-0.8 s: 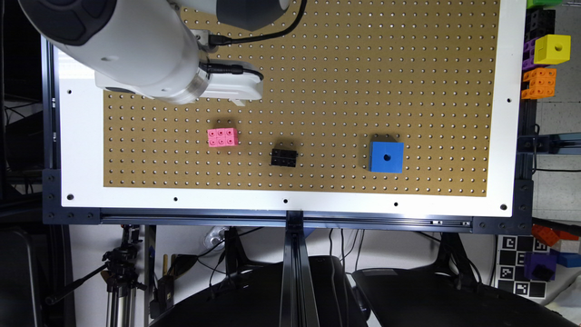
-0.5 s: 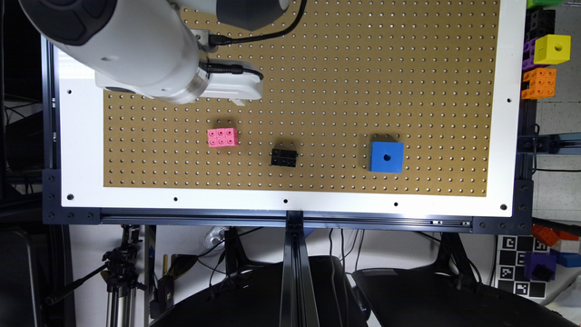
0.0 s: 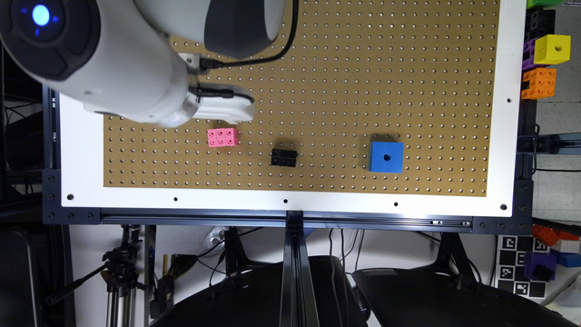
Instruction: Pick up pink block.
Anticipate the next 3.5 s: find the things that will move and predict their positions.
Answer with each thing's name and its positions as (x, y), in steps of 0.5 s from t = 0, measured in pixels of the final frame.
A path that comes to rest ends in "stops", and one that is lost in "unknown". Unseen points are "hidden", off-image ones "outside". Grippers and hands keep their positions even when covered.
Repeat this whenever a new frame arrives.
gripper: (206, 116) (207, 128) (214, 133) (221, 135) (225, 142) (225, 144) (222, 143) (213, 140)

